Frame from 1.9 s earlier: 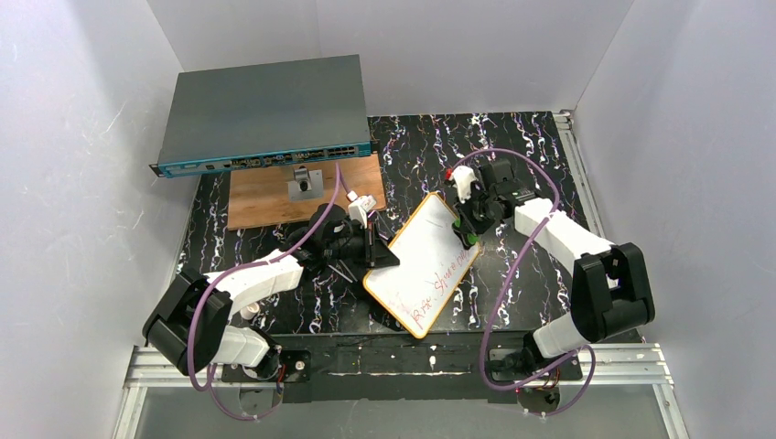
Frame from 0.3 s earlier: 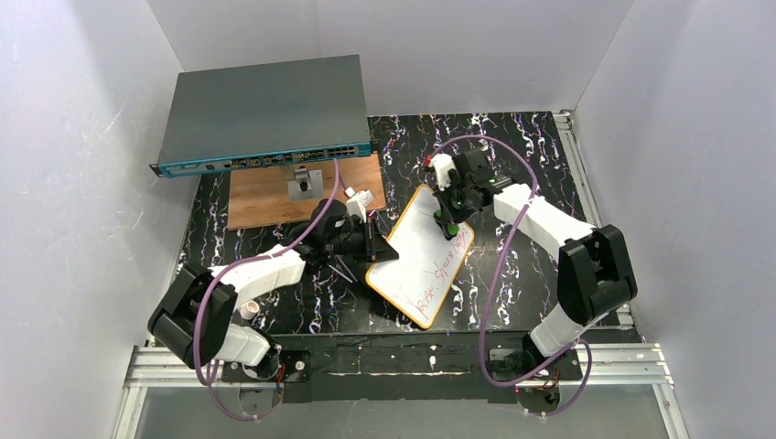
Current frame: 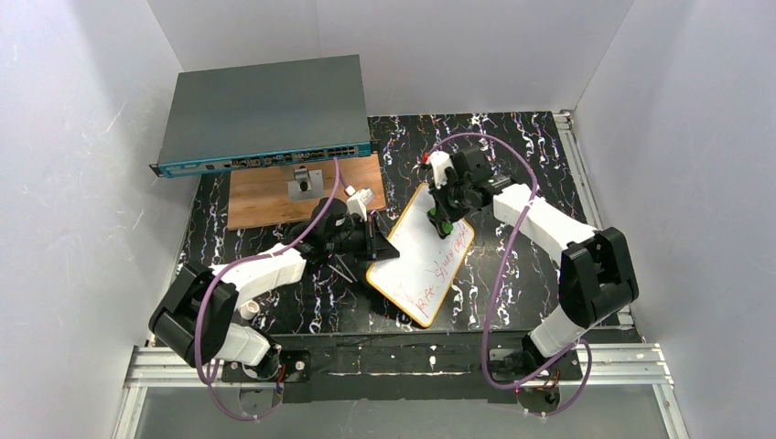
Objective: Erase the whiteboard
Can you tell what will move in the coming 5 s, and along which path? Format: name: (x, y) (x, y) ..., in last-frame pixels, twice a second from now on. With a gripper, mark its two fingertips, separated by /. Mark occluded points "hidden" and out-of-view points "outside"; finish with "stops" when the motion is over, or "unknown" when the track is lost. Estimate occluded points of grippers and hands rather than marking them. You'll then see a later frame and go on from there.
yellow-framed whiteboard: (420, 255) (420, 255) (420, 255) (420, 255) (420, 255) (420, 255) (420, 255) (421, 256) (420, 257) (407, 257) (402, 257)
green eraser: (440, 223) (441, 220) (440, 229) (443, 247) (448, 254) (456, 254) (451, 217) (444, 228) (486, 262) (481, 268) (472, 271)
robot's right gripper: (440, 216)/(440, 216) (449, 212)/(449, 212) (434, 224)/(434, 224) (442, 250)/(442, 250) (450, 257)/(450, 257) (452, 237)/(452, 237) (445, 213)/(445, 213) (430, 227)/(430, 227) (487, 264)/(488, 264) (478, 267)/(491, 262) (468, 267)/(484, 260)

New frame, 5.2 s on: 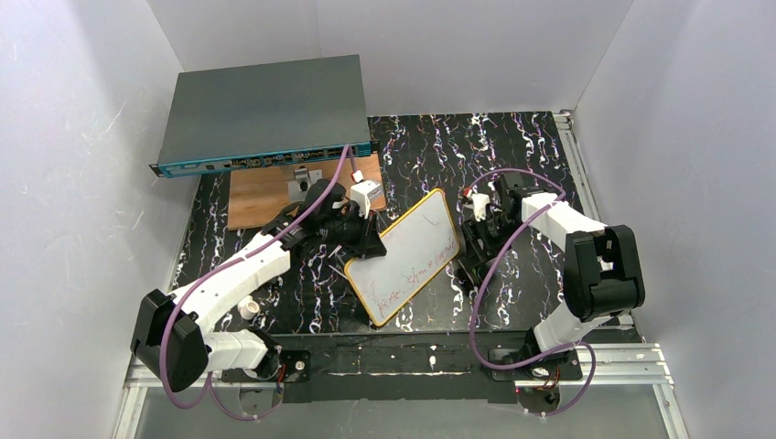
yellow-framed whiteboard: (401, 257) (400, 257) (400, 255) (401, 255) (407, 257) (414, 261) (418, 246) (421, 243) (424, 242) (430, 242) (432, 243)
green eraser: (469, 272) (469, 278) (481, 265) (483, 261) (474, 264) stops
robot's left gripper: (385, 250)/(386, 251) (384, 249)/(385, 250) (383, 248)/(385, 249) (385, 247)/(386, 248) (390, 250)/(392, 251) (392, 260)/(393, 261) (399, 238)/(400, 239) (401, 234)/(403, 235) (406, 225)/(407, 227) stops
robot's right gripper: (467, 267)/(482, 260) (460, 275)/(476, 265) (473, 264)/(491, 252) (472, 262)/(490, 251) (466, 261)/(484, 252) (464, 257)/(481, 248) (470, 230)/(481, 209) (472, 206)/(473, 170) (449, 218)/(443, 194) (444, 216)/(443, 213) (444, 221)/(444, 221)

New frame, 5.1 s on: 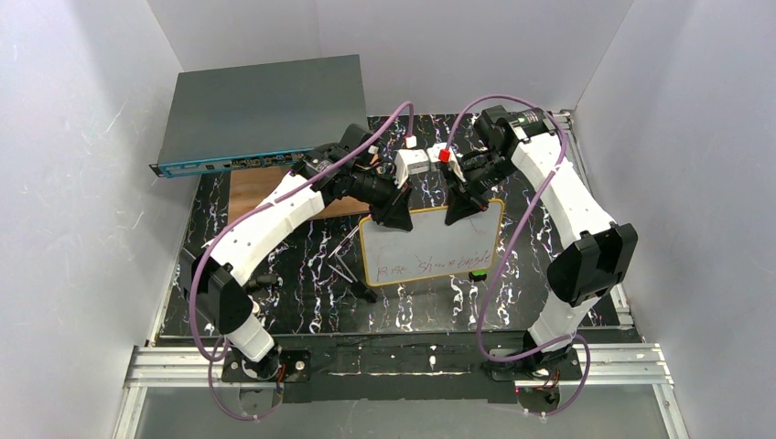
yellow-framed whiteboard: (432, 243) (466, 226) (501, 210) (525, 199) (523, 199) (521, 199) stops
robot's left gripper: (411, 224)/(412, 226) (404, 188)/(416, 203) (407, 200)/(428, 212) (443, 256)/(472, 260) (457, 260)/(484, 264) (469, 252)/(487, 254) (463, 253)/(486, 257) (465, 253)/(491, 260) (473, 252)/(492, 257) (468, 261)/(484, 266) (473, 264)/(482, 266)
robot's right gripper: (444, 221)/(444, 221) (470, 209)/(470, 209) (526, 193)/(526, 193) (538, 190)/(538, 190) stops

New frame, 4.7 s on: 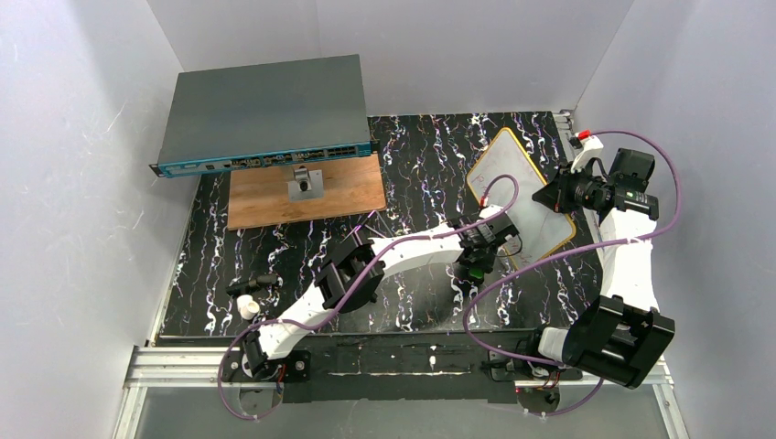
yellow-framed whiteboard: (521, 199) (513, 206) (494, 230) (483, 250) (481, 249) (482, 242) (483, 240) (483, 240) (481, 238) stops
green eraser: (477, 270) (456, 262) (424, 252) (418, 251) (424, 248) (425, 231) (430, 217) (426, 228) (420, 236) (425, 219) (428, 210)
robot's left gripper: (473, 264)/(482, 266) (453, 265)/(456, 266) (413, 253)/(416, 255) (414, 248)/(416, 251) (417, 244)/(420, 246) (421, 222)/(424, 224) (429, 211)/(432, 213) (418, 233)/(420, 235) (414, 232)/(416, 234) (423, 217)/(425, 219) (424, 212)/(426, 214)
robot's right gripper: (536, 194)/(536, 194) (531, 198)/(531, 198) (501, 218)/(501, 218) (493, 239)/(493, 239) (492, 234)/(492, 234) (494, 230)/(494, 230) stops

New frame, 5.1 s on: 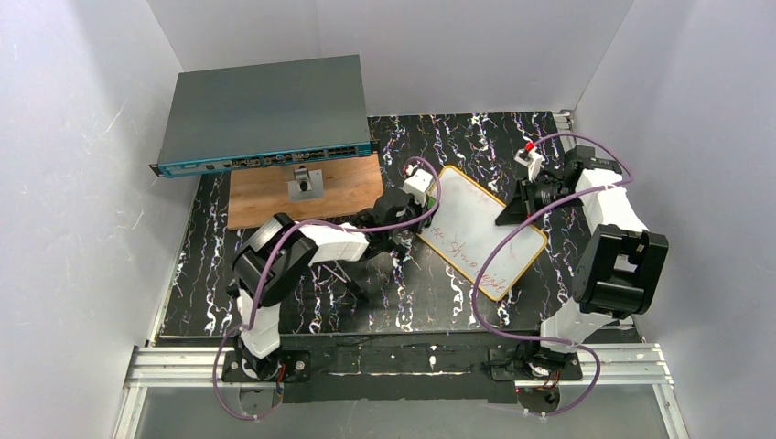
yellow-framed whiteboard: (483, 233) (484, 243) (484, 241) (482, 242) (481, 241) (480, 240) (476, 241) (475, 241) (476, 239) (476, 238) (468, 244)
green eraser: (428, 209) (421, 237) (438, 215) (431, 223) (421, 228) (432, 237) (411, 220) (405, 215) (408, 217) (412, 219) (430, 218)
robot's left gripper: (426, 208)/(429, 210) (416, 237)/(418, 239) (432, 219)/(434, 221) (426, 221)/(428, 223) (412, 228)/(415, 229) (436, 242)/(438, 243) (403, 210)/(405, 211) (412, 234)/(414, 235) (407, 226)/(410, 226) (412, 225)/(415, 226) (436, 227)/(439, 228)

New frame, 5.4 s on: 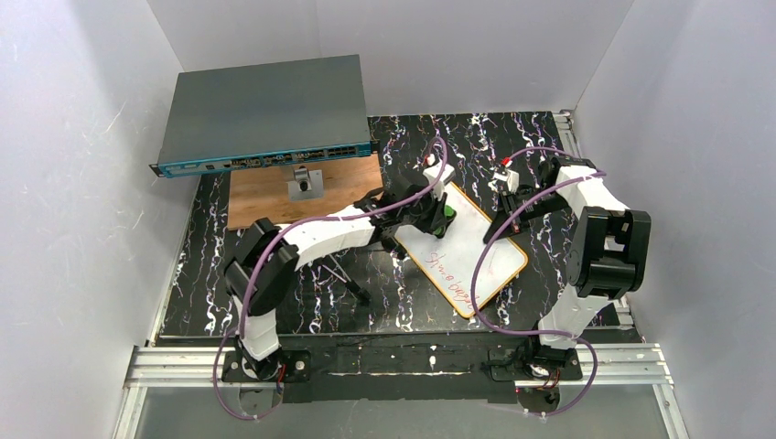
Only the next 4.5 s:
yellow-framed whiteboard: (461, 249) (468, 245) (474, 242) (477, 242) (475, 245) stops
green eraser: (446, 217) (439, 222) (433, 228) (429, 232) (428, 236) (428, 245) (422, 240) (428, 248) (417, 243) (436, 255)
robot's left gripper: (442, 219)/(444, 220) (411, 240)/(413, 241) (417, 226)/(419, 227) (423, 223)/(425, 225) (424, 217)/(426, 218) (432, 232)/(434, 234) (422, 249)/(425, 251) (418, 242)/(420, 244) (428, 251)/(430, 253) (414, 243)/(417, 245)

